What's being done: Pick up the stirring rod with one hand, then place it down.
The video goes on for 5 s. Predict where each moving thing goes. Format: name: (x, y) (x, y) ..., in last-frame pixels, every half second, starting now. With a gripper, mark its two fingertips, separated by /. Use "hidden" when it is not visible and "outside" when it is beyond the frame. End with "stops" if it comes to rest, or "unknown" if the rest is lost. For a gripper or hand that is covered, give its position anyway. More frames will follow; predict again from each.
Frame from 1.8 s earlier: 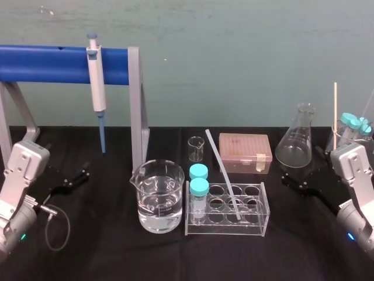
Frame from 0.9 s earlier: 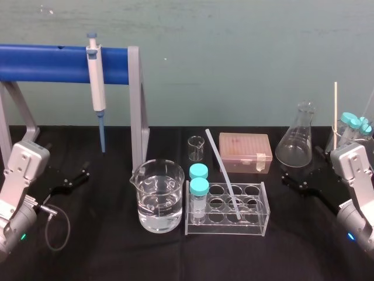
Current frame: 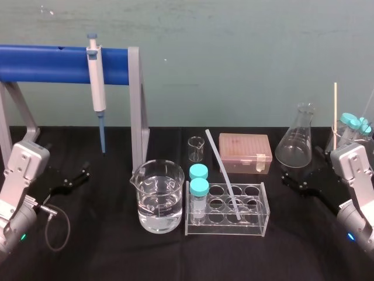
white stirring rod: (224, 174) (224, 174) (224, 174) (224, 174) (224, 174) (224, 174) (224, 174) (224, 174) (227, 173) (226, 166) (232, 155)
robot's right gripper: (281, 166)/(314, 150) (281, 166)/(314, 150) (280, 158)/(312, 143) (241, 134)/(269, 121) (204, 143)/(228, 128) (193, 151)/(217, 135) (194, 151)/(218, 136) (199, 148)/(213, 138) (206, 144)/(210, 142) (208, 137)/(210, 136) (214, 128)/(216, 126)

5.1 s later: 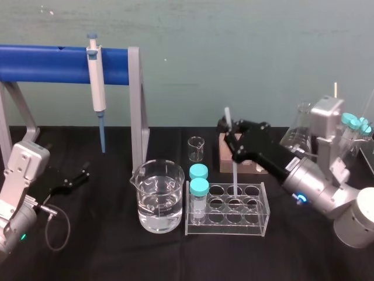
white stirring rod: (233, 152) (267, 108) (289, 109) (286, 111) (283, 113) (281, 116) (281, 116) (280, 117) (279, 117) (278, 118) (269, 123)
robot's right gripper: (217, 122)/(219, 120) (263, 71)/(266, 70) (282, 75)/(285, 74) (278, 77)/(281, 75) (274, 80)/(277, 79) (271, 83)/(274, 81) (271, 83)/(274, 82) (270, 84)/(273, 82) (268, 84)/(271, 83) (267, 85)/(270, 84) (258, 91)/(261, 90)

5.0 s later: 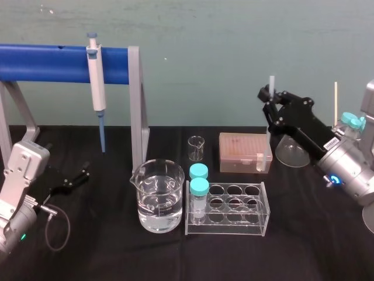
white stirring rod: (269, 123) (251, 138) (245, 144) (239, 151) (237, 158) (238, 164) (238, 171) (235, 172) (231, 172) (227, 172) (227, 172)
robot's right gripper: (258, 91)/(261, 90) (241, 105)/(243, 103) (231, 116)/(233, 114) (227, 122)/(229, 120) (223, 133)/(225, 131) (224, 140)/(226, 139) (226, 142)/(228, 141) (225, 142)/(229, 139) (218, 144)/(233, 135) (215, 147)/(237, 133) (249, 131)/(278, 121)

